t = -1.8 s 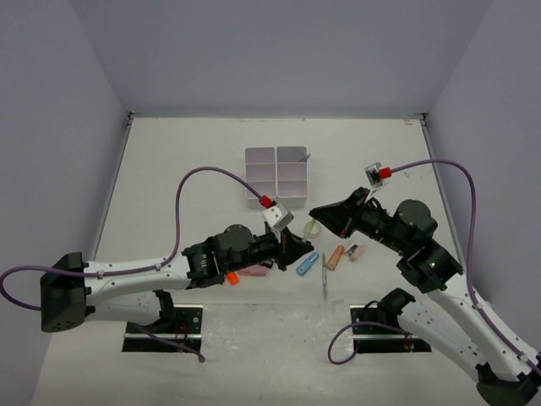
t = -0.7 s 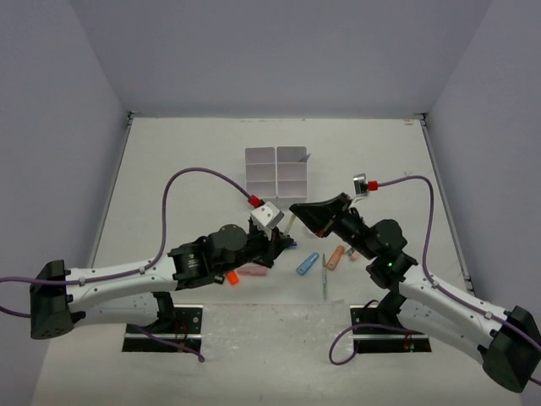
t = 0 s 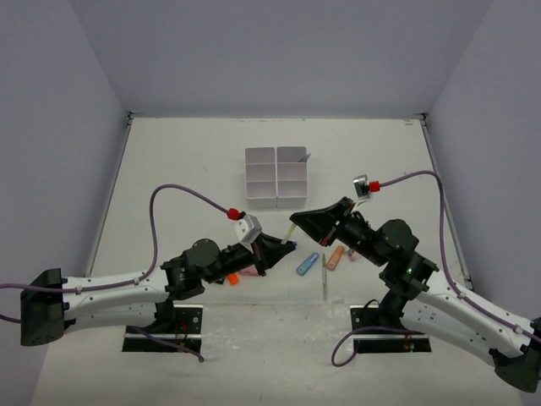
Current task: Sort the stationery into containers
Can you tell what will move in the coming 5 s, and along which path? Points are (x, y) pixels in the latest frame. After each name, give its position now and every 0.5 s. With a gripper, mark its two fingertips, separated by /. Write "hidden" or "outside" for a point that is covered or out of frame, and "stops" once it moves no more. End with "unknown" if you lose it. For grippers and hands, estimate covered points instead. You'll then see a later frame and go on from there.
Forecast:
robot's right gripper: (290, 216)/(291, 216) (289, 226)/(294, 223) (302, 221)/(308, 215) (291, 214)/(297, 208) (298, 211)/(304, 205) (288, 219)/(293, 211) (286, 221)/(287, 220) (292, 218)/(293, 217) (293, 216)/(293, 215) (293, 215)/(294, 214) (287, 218)/(291, 212)

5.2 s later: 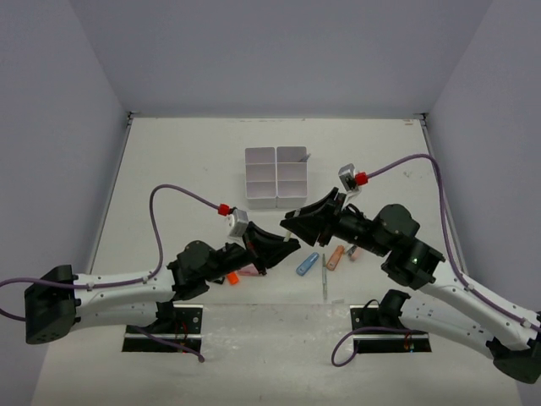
yellow pen: (288, 233) (289, 229) (300, 179) (291, 145) (293, 145) (294, 151) (297, 157) stops
robot's left gripper: (298, 242)/(299, 243) (298, 234)/(299, 235) (280, 227)/(302, 242) (252, 243)/(275, 252) (245, 252)/(268, 260) (244, 255)/(268, 263) (242, 255)/(266, 263) (264, 249)/(289, 258) (308, 265)/(325, 275) (316, 276)/(325, 279) (322, 277)/(325, 278)
robot's right gripper: (281, 221)/(285, 215) (281, 225)/(281, 225) (294, 179)/(295, 178) (287, 141)/(288, 141) (288, 133)/(289, 133) (292, 136)/(293, 136) (290, 146)/(306, 146) (337, 147)/(356, 149) (353, 219)/(365, 220) (365, 218)/(376, 220) (363, 219)/(374, 220)

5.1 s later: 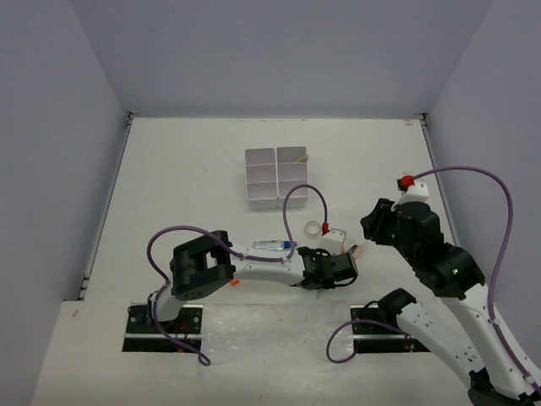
green pen: (325, 277) hidden hidden (234, 252) (234, 252) (236, 253) (237, 254) (237, 254) (234, 254) (216, 241) (233, 256)
robot's left gripper: (322, 277)/(325, 277) (307, 278)/(307, 278) (271, 258)/(271, 258) (238, 253)/(239, 253) (234, 253)/(234, 253) (236, 254)/(236, 254) (237, 256)/(237, 256) (237, 256)/(237, 256) (235, 254)/(235, 254) (213, 238)/(213, 238) (212, 239)/(212, 239)
robot's right gripper: (363, 219)/(374, 220) (357, 221)/(372, 222) (337, 221)/(359, 223) (327, 273)/(349, 280) (332, 297)/(344, 302) (331, 297)/(339, 301) (334, 297)/(340, 302) (331, 297)/(332, 297) (306, 270)/(307, 270) (304, 266)/(304, 266) (307, 274)/(307, 274)

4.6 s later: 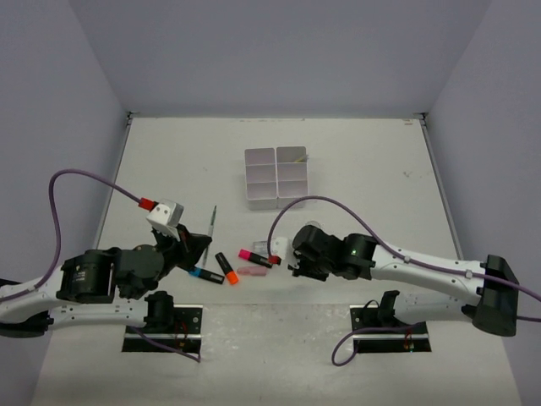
green pen: (210, 237) (242, 263) (273, 290) (282, 280) (282, 267) (281, 270) (284, 270) (285, 269) stops
clear pen cap: hidden hidden (314, 225) (310, 224) (305, 227) (303, 228) (303, 230) (301, 233) stops
robot's left gripper: (210, 237)/(210, 237) (224, 246)/(224, 246) (275, 292)/(275, 292) (282, 267)/(282, 267) (282, 268)/(282, 268) (280, 270)/(280, 270) (284, 270)/(284, 270) (284, 269)/(284, 269) (284, 268)/(284, 268) (285, 267)/(285, 267) (285, 264)/(285, 264)
robot's right gripper: (306, 269)/(306, 268) (306, 268)/(306, 267) (317, 225)/(317, 224) (311, 222)/(311, 221) (307, 224)/(307, 223) (306, 224)/(305, 224) (305, 227)/(305, 226) (303, 230)/(303, 229) stops

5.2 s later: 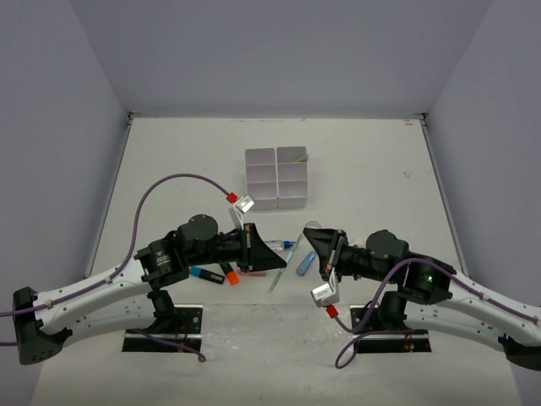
clear pen cap: (301, 236) (301, 237) (302, 240) (303, 242) (304, 244) (302, 245) (302, 245) (301, 248) stops
robot's right gripper: (303, 232)/(303, 232) (302, 233)/(302, 233) (305, 235)/(304, 235) (306, 239)/(306, 239) (308, 239)/(307, 239) (305, 240)/(305, 240) (304, 242)/(304, 242) (305, 242)/(304, 241) (300, 244)/(298, 241) stops

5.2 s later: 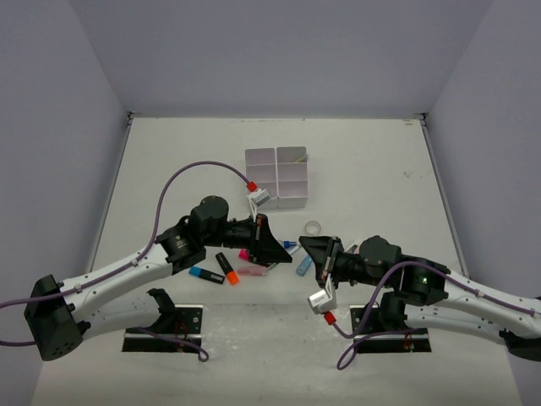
green pen: (283, 260) (283, 258) (277, 237) (269, 220) (261, 214) (256, 210) (260, 212) (267, 214) (270, 221) (269, 224) (276, 216)
clear pen cap: (297, 248) (298, 245) (292, 219) (280, 198) (269, 190) (260, 187) (264, 190) (271, 192) (274, 198) (273, 203) (279, 195)
robot's left gripper: (291, 259)/(291, 259) (290, 257)/(290, 257) (286, 246)/(286, 246) (261, 219)/(262, 219) (256, 210)/(256, 210) (261, 210)/(261, 211) (261, 212)/(261, 212) (270, 212)/(270, 213) (275, 219)/(275, 219) (272, 224)/(272, 224) (281, 219)/(281, 219)
robot's right gripper: (299, 241)/(298, 240) (299, 244)/(294, 230) (311, 234)/(319, 206) (298, 189)/(328, 164) (269, 187)/(277, 178) (258, 183)/(266, 176) (259, 180)/(260, 179) (265, 183)/(265, 183) (269, 195)/(269, 194) (270, 202)/(270, 201) (268, 214)/(272, 210)

